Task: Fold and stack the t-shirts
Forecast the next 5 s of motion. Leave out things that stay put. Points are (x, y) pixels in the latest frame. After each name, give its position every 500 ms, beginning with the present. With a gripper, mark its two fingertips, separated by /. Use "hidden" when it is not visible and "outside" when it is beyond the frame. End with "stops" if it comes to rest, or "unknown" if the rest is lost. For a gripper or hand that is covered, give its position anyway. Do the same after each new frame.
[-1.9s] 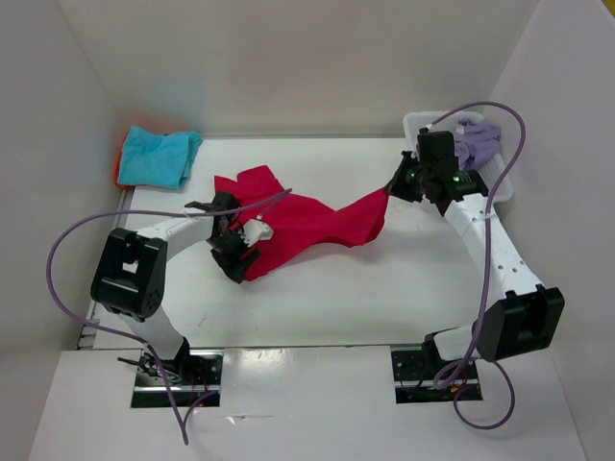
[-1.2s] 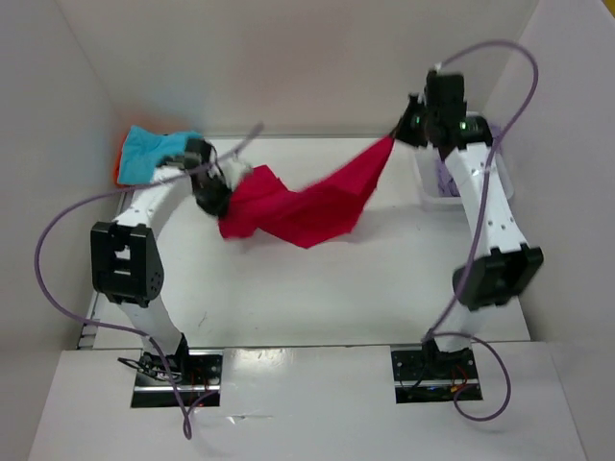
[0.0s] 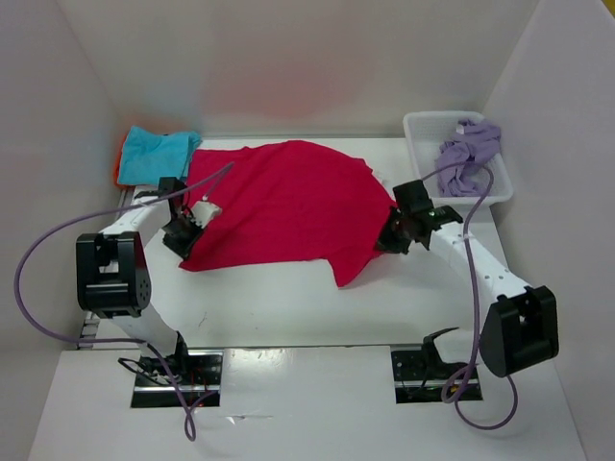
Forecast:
red t-shirt: (286, 206) (312, 103) (282, 161) (286, 228) (287, 233) (288, 221) stops
robot's left gripper: (188, 258)/(188, 258) (147, 56)/(147, 56) (169, 146)/(169, 146) (181, 280)/(181, 280) (176, 283)/(176, 283) (176, 260)/(176, 260) (180, 248)/(180, 248) (153, 225)/(165, 227) (166, 269)/(179, 271) (174, 261)/(188, 262) (176, 260)/(186, 260)
robot's right gripper: (376, 247)/(376, 247) (436, 20)/(436, 20) (392, 128)/(392, 128) (388, 261)/(388, 261) (386, 259)/(386, 259) (387, 204)/(387, 204) (385, 196)/(385, 196) (376, 173)/(394, 180) (396, 254)/(414, 267) (389, 245)/(405, 259) (402, 251)/(403, 251)

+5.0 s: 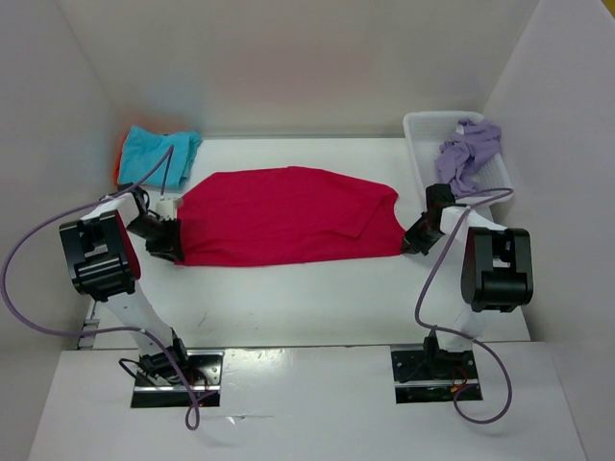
red t-shirt: (286, 217) (284, 232) (283, 261) (283, 261) (283, 261) (283, 261) (283, 261) (282, 261) (280, 258) stops
robot's left gripper: (178, 260)/(184, 260) (171, 265)/(171, 265) (145, 300)/(159, 304) (133, 233)/(153, 246) (337, 239)/(329, 271) (358, 281)/(350, 298) (356, 288)/(356, 288) (343, 263)/(343, 263) (324, 246)/(324, 246) (310, 227)/(318, 236) (196, 204)/(221, 216)
robot's right gripper: (402, 251)/(402, 251) (410, 251)/(410, 251) (403, 271)/(417, 288) (384, 264)/(401, 278) (433, 238)/(443, 255) (436, 242)/(446, 259) (435, 241)/(445, 258) (434, 241)/(445, 258) (434, 241)/(444, 257) (423, 240)/(444, 264) (394, 257)/(416, 280)

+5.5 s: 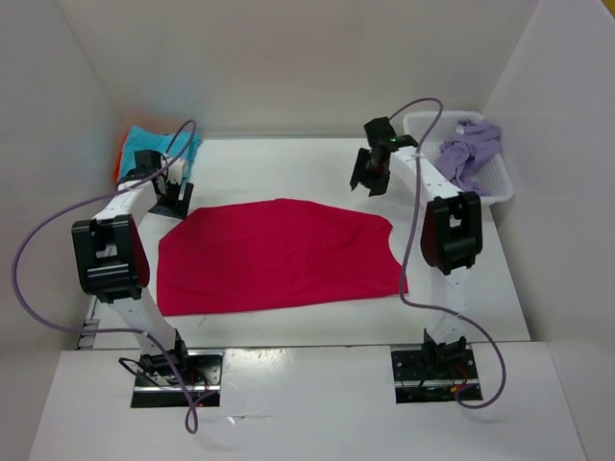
red t-shirt: (279, 256) (278, 256) (277, 258) (279, 263) (283, 266) (283, 266) (284, 271) (282, 279) (279, 284) stops
robot's left gripper: (159, 212)/(185, 217) (179, 217)/(195, 222) (190, 222)/(190, 222) (197, 259)/(197, 259) (208, 273)/(215, 285) (193, 266)/(199, 277) (193, 257)/(203, 265) (193, 262)/(204, 270) (192, 259)/(203, 268) (178, 249)/(192, 260) (176, 258)/(191, 268)
robot's right gripper: (353, 190)/(368, 195) (332, 209)/(350, 210) (344, 217)/(344, 217) (332, 246)/(332, 246) (302, 195)/(317, 196) (300, 205)/(310, 205) (312, 228)/(312, 228) (312, 245)/(312, 245) (308, 289)/(318, 287) (327, 219)/(351, 221) (302, 248)/(320, 243)

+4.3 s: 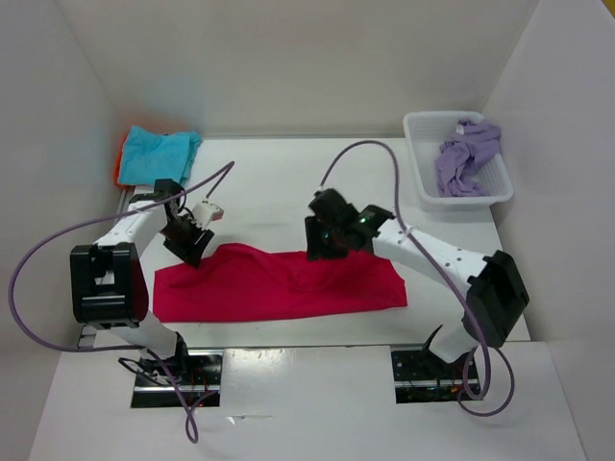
robot's left gripper: (186, 256)/(198, 266) (177, 253)/(191, 264) (176, 258)/(191, 269) (177, 258)/(191, 269) (178, 262)/(193, 272) (179, 264)/(193, 274) stops
robot's right gripper: (309, 257)/(324, 256) (310, 239)/(331, 236) (318, 250)/(322, 249) (320, 244)/(320, 244) (329, 227)/(352, 227) (339, 246)/(339, 246) (350, 278)/(352, 278) (348, 275)/(363, 276) (348, 265)/(351, 265) (345, 253)/(345, 253) (350, 276)/(350, 276)

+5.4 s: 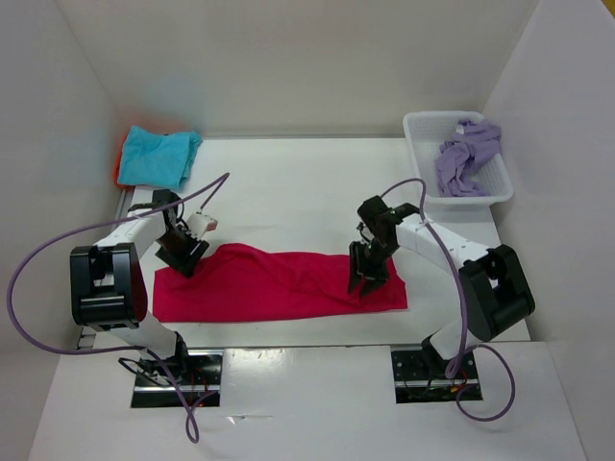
red t-shirt: (277, 286) (277, 286) (277, 286) (277, 286) (277, 286) (277, 286) (277, 286) (277, 285) (276, 285) (276, 284) (277, 272)
robot's left gripper: (176, 267)/(191, 277) (192, 249)/(206, 259) (198, 279)/(207, 287) (193, 271)/(202, 280) (191, 271)/(201, 281) (197, 277)/(199, 279) (197, 270)/(197, 270) (194, 253)/(194, 253) (193, 254)/(193, 254) (191, 255)/(191, 255) (173, 226)/(173, 226)
robot's right gripper: (349, 292)/(360, 294) (344, 269)/(356, 271) (343, 274)/(355, 276) (343, 277)/(356, 279) (343, 276)/(355, 279) (344, 277)/(356, 279) (347, 278)/(363, 280) (347, 279)/(363, 281) (346, 277)/(362, 279) (352, 271)/(352, 271) (353, 223)/(353, 223)

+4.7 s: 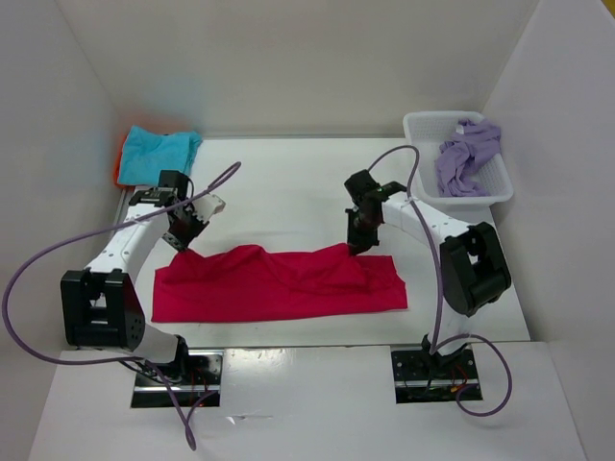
red t-shirt: (276, 284) (278, 265) (277, 254) (276, 260) (276, 271) stops
robot's left gripper: (185, 249)/(185, 249) (165, 207)/(165, 207) (161, 198)/(161, 198) (159, 220)/(159, 220) (161, 247)/(161, 247) (156, 251)/(156, 251) (155, 254)/(155, 254) (159, 265)/(159, 265) (158, 265)/(159, 266) (151, 268)/(156, 271) (149, 277)/(156, 281)
robot's right gripper: (351, 254)/(351, 254) (359, 198)/(359, 198) (356, 178)/(356, 178) (362, 210)/(362, 210) (369, 249)/(369, 249) (371, 256)/(371, 256) (373, 267)/(373, 267) (372, 276)/(372, 276) (363, 275)/(380, 279) (324, 249)/(342, 251) (325, 256)/(330, 256)

